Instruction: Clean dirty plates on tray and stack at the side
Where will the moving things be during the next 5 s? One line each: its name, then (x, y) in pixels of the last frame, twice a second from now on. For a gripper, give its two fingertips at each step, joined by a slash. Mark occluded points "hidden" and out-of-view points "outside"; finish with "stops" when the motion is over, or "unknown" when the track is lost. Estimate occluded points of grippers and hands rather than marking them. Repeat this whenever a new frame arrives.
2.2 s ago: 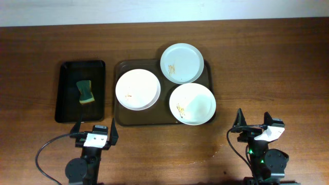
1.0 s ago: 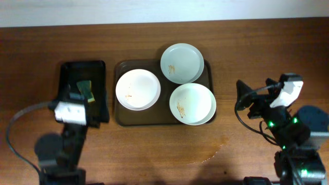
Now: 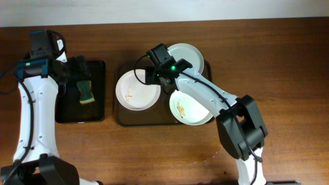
pinkish white plate: (138, 89) (138, 89) (137, 89) (135, 88) (138, 87) (138, 86) (137, 86) (136, 87) (135, 87) (140, 85) (169, 73)
green and yellow sponge: (85, 92) (85, 92) (86, 93) (96, 72) (128, 88) (134, 87) (136, 87) (128, 78) (120, 69) (112, 63) (103, 71)
robot's left gripper: (58, 78)/(85, 69) (69, 81)/(90, 74) (82, 93)/(93, 89) (98, 71)/(98, 71) (131, 87)/(131, 87) (129, 77)/(129, 77) (130, 78)/(130, 78) (139, 84)/(139, 84) (141, 93)/(141, 93) (113, 67)/(113, 67) (104, 69)/(104, 69)
robot's right gripper: (148, 77)/(164, 77) (158, 87)/(159, 87) (158, 88)/(159, 88) (156, 87)/(156, 87) (159, 86)/(159, 86) (158, 86)/(158, 86) (158, 86)/(158, 86) (157, 86)/(157, 86) (157, 87)/(157, 87) (156, 88)/(156, 88) (190, 62)/(190, 62)

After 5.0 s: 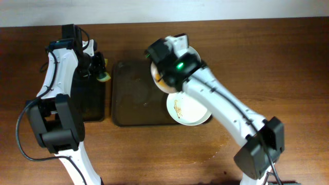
pinkish white plate: (169, 73) hidden (246, 82) (254, 85) stops
pale green plate: (190, 104) (190, 104) (190, 104) (190, 104) (190, 104) (155, 112) (142, 102) (143, 102) (142, 92) (142, 93) (142, 95)
green and yellow sponge: (103, 71) (106, 70) (111, 69) (112, 69) (114, 69) (114, 68) (114, 67) (114, 69) (122, 80) (134, 95) (129, 84)
robot's left gripper: (104, 69)/(104, 69) (102, 69)/(102, 69) (112, 67)/(112, 67) (112, 66)/(112, 66) (115, 66)/(115, 66) (115, 65)/(115, 65) (115, 65)/(115, 65) (115, 67)/(115, 67) (131, 80)/(131, 80) (140, 91)/(140, 91) (130, 81)/(130, 81)
robot's right gripper: (190, 62)/(190, 62) (180, 67)/(180, 67) (270, 89)/(270, 89) (217, 80)/(228, 85) (210, 105)/(217, 106) (178, 109)/(178, 109) (163, 101)/(169, 102) (161, 94)/(165, 95) (164, 96)/(164, 96) stops

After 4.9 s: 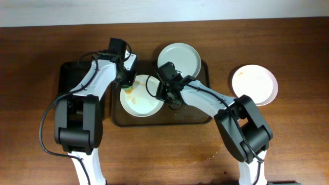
pale green plate: (142, 96) (142, 93) (142, 90) (141, 90) (145, 90) (164, 85) (181, 73) (222, 79) (256, 84) stops
pale blue plate: (179, 63) (179, 63) (179, 63) (179, 63) (179, 63) (179, 63) (179, 63) (179, 63) (179, 63) (171, 73) (158, 88)
green and yellow sponge: (128, 83) (135, 89) (138, 82) (129, 83) (124, 76) (113, 64) stops
robot's left gripper: (129, 80)/(129, 80) (142, 79)/(142, 79) (140, 79)/(140, 79) (144, 92)/(144, 92) (123, 69)/(123, 69) (114, 60)/(114, 60) stops
robot's right gripper: (164, 96)/(164, 96) (164, 95)/(164, 95) (164, 94)/(164, 94) (164, 94)/(164, 94) (162, 96)/(162, 96) (189, 83)/(189, 83) (189, 77)/(189, 77) (279, 87)/(279, 88) (223, 64)/(233, 70) (186, 94)/(189, 96) (168, 75)/(183, 70)

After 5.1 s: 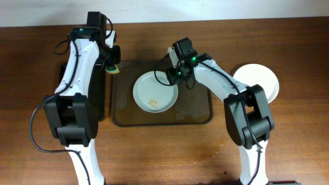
pale blue plate: (155, 91) (152, 87) (151, 84) (152, 82) (152, 80) (161, 81) (171, 81) (194, 80) (239, 76) (255, 84) (255, 84)
green and yellow sponge: (113, 64) (113, 64) (125, 72) (136, 78) (140, 81) (129, 75) (119, 68) (112, 65) (112, 65) (108, 71) (85, 101)
robot's left gripper: (114, 61)/(114, 61) (115, 61)/(115, 61) (119, 69)/(119, 69) (150, 83)/(150, 83) (138, 77)/(138, 77) (143, 73)/(143, 73) (142, 65)/(142, 65) (114, 63)/(114, 63) (114, 63)/(114, 63) (113, 64)/(113, 64) (78, 98)/(87, 95)
robot's right gripper: (168, 78)/(180, 73) (172, 93)/(174, 93) (173, 87)/(173, 87) (172, 88)/(173, 88) (172, 87)/(172, 87) (172, 87)/(172, 87) (169, 89)/(169, 89) (189, 72)/(189, 72) (256, 79)/(256, 79) (264, 95)/(278, 105) (265, 89)/(288, 105)

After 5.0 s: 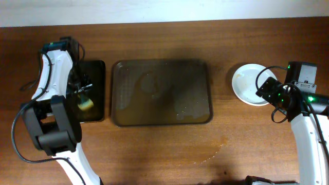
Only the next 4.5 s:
robot's left gripper: (78, 98)/(87, 95) (48, 87)/(77, 71) (50, 87)/(79, 71) (50, 87)/(79, 71) (50, 87)/(79, 71) (50, 87)/(79, 71) (46, 98)/(74, 82) (72, 119)/(101, 115) stops
robot's right gripper: (265, 89)/(288, 105) (268, 85)/(294, 101) (285, 79)/(317, 97) (249, 92)/(278, 95) (238, 110)/(263, 112) stops

